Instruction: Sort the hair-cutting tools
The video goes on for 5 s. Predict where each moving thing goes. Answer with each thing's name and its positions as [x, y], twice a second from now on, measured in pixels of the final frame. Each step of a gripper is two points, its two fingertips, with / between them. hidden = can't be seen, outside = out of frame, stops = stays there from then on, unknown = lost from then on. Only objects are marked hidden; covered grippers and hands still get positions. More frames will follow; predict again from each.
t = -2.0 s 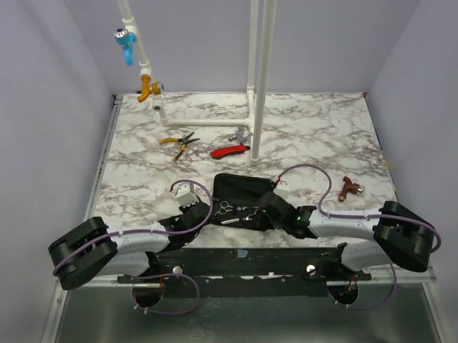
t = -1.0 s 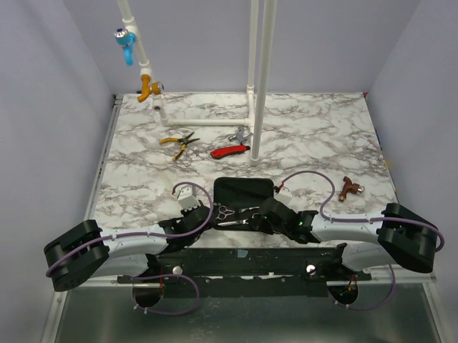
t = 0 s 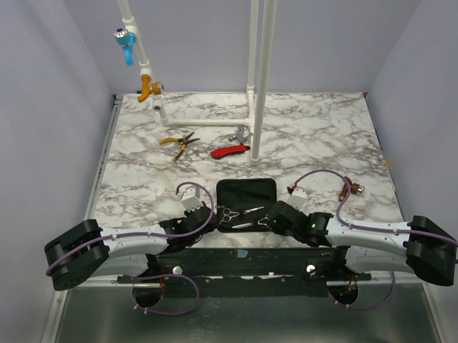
black zippered case: [246, 206] [247, 206] [246, 207] [246, 207] [250, 209] [252, 211] [259, 215] [266, 219] [270, 222] [270, 223] [266, 224]
silver hair scissors: [254, 224] [253, 224] [253, 224] [254, 224] [256, 225] [258, 226] [265, 229] [273, 231] [276, 233] [276, 234] [272, 236]
robot's left gripper: [217, 218]/[217, 218] [218, 220]/[218, 220] [199, 205]/[217, 200] [213, 195]/[230, 194] [222, 194]/[230, 194] [222, 197]/[224, 197] [230, 204]/[232, 204] [235, 210]/[237, 211] [242, 216]/[244, 219] [247, 226]/[249, 229] [229, 215]/[242, 223]
robot's right gripper: [269, 222]/[272, 223] [262, 219]/[274, 221] [266, 223]/[280, 226] [262, 225]/[273, 227] [263, 225]/[275, 227] [272, 205]/[286, 209] [266, 204]/[279, 208] [263, 202]/[274, 210] [266, 200]/[276, 211] [269, 206]/[277, 214] [272, 212]/[272, 212]

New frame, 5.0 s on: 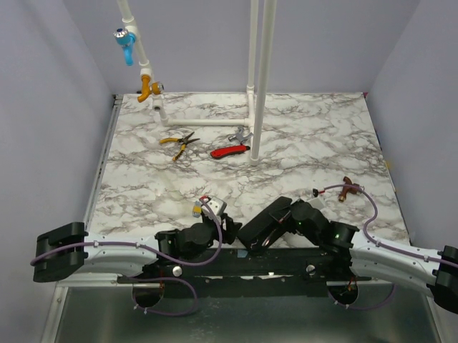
black zippered case: [266, 224] [268, 215] [268, 214] [267, 210] [262, 205] [261, 205] [261, 205] [261, 205] [260, 205] [259, 207] [256, 210]
silver hair scissors: [272, 236] [273, 224] [273, 223] [273, 221] [273, 221] [273, 221] hidden hidden [273, 221] [273, 222] [271, 224]
robot's left gripper: [228, 215]/[241, 223] [210, 221]/[226, 224] [216, 221]/[227, 224] [224, 215]/[240, 221] [222, 192]/[240, 197] [240, 184]/[253, 191] [245, 201]/[246, 202] [228, 195]/[243, 201] [232, 190]/[247, 194] [245, 195]/[246, 195] [240, 203]/[240, 203]
robot's right gripper: [272, 212]/[272, 212] [277, 204]/[277, 204] [273, 200]/[276, 208] [262, 194]/[270, 202] [266, 202]/[276, 207] [263, 211]/[274, 213] [251, 219]/[262, 217] [247, 215]/[257, 212] [250, 216]/[259, 213] [250, 220]/[259, 216] [242, 222]/[250, 218]

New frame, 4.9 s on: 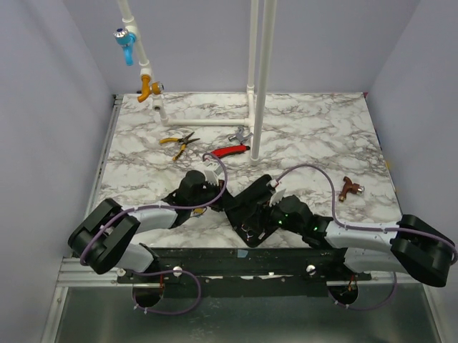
black zippered case: [255, 210] [257, 209] [258, 209] [258, 209] [258, 209] [259, 208] [260, 207] [266, 212] [270, 218] stops
robot's left gripper: [239, 202]/[240, 203] [239, 202]/[239, 202] [239, 202]/[240, 202] [239, 203]/[240, 203] [240, 202]/[240, 203] [241, 202]/[241, 202] [242, 202]/[243, 202] [251, 209]/[253, 210] [239, 198]/[255, 213] [220, 225]/[236, 235] [223, 227]/[234, 233]
robot's right gripper: [244, 221]/[253, 216] [237, 227]/[244, 223] [236, 228]/[243, 223] [234, 227]/[240, 222] [232, 230]/[238, 225] [233, 233]/[239, 226] [249, 204]/[262, 208] [259, 192]/[271, 201] [267, 206]/[274, 211] [264, 213]/[269, 217] [267, 216]/[267, 216]

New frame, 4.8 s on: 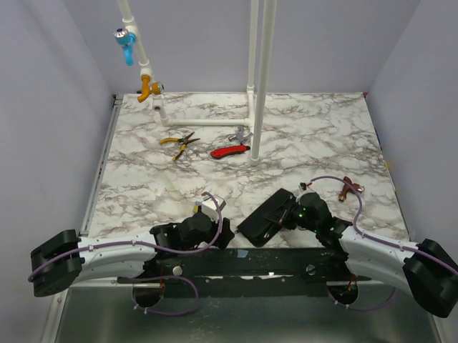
robot's left gripper: [220, 226]/[234, 234] [230, 228]/[240, 235] [235, 240]/[243, 248] [241, 242]/[245, 246] [243, 243]/[244, 243] [237, 239]/[249, 249] [230, 223]/[244, 230] [238, 218]/[252, 224] [236, 214]/[250, 219] [225, 225]/[236, 230] [231, 232]/[240, 238]
robot's right gripper: [266, 216]/[267, 216] [267, 220]/[267, 220] [268, 226]/[268, 226] [268, 227]/[268, 227] [269, 225]/[269, 225] [268, 223]/[268, 223] [264, 216]/[264, 216] [256, 211]/[262, 216] [259, 220]/[259, 220] stops

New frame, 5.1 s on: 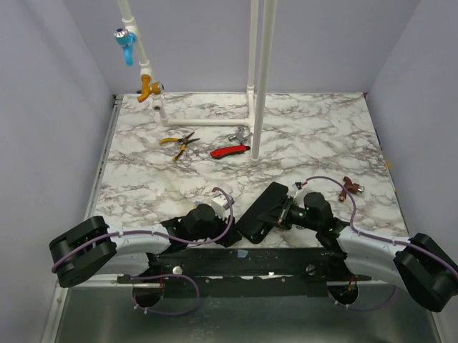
black zippered case: [263, 213] [263, 213] [263, 213] [262, 212] [262, 210] [262, 209] [262, 209] [259, 208] [247, 224] [240, 240] [238, 242]
robot's left gripper: [233, 231]/[241, 237] [237, 233]/[239, 234] [236, 233]/[236, 233] [237, 235]/[237, 235] [251, 240]/[251, 240] [254, 236]/[264, 247] [229, 214]/[248, 227] [234, 200]/[254, 206] [239, 226]/[252, 233] [227, 244]/[241, 251] [220, 253]/[237, 255]
robot's right gripper: [259, 218]/[259, 218] [259, 218]/[259, 218] [260, 219]/[260, 219] [259, 217]/[259, 217] [257, 216]/[257, 216] [259, 212]/[265, 216] [270, 203]/[281, 209] [270, 199]/[279, 204] [258, 213]/[265, 215] [251, 230]/[257, 232] [248, 231]/[254, 233]

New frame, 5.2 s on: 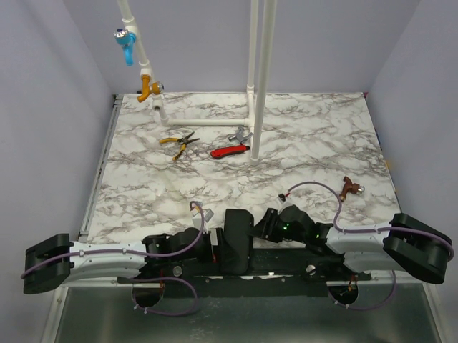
black zippered case: [237, 242] [237, 242] [237, 242] [238, 235] [232, 214] [234, 213] [233, 211] [232, 209] [214, 183] [196, 156] [198, 134]
robot's left gripper: [221, 255]/[238, 256] [234, 252]/[242, 255] [237, 253]/[243, 256] [242, 252]/[243, 252] [237, 227]/[237, 228] [241, 230]/[241, 231] [237, 217]/[240, 236] [238, 222]/[236, 238] [243, 223]/[243, 224] [216, 188]/[217, 189] [212, 150]/[214, 150]
robot's right gripper: [249, 233]/[255, 235] [250, 237]/[254, 238] [248, 239]/[253, 240] [248, 238]/[256, 239] [243, 222]/[250, 216] [231, 209]/[232, 203] [229, 202]/[229, 201] [226, 202]/[225, 201] [229, 202]/[227, 196] [247, 188]/[254, 179] [232, 193]/[243, 182]

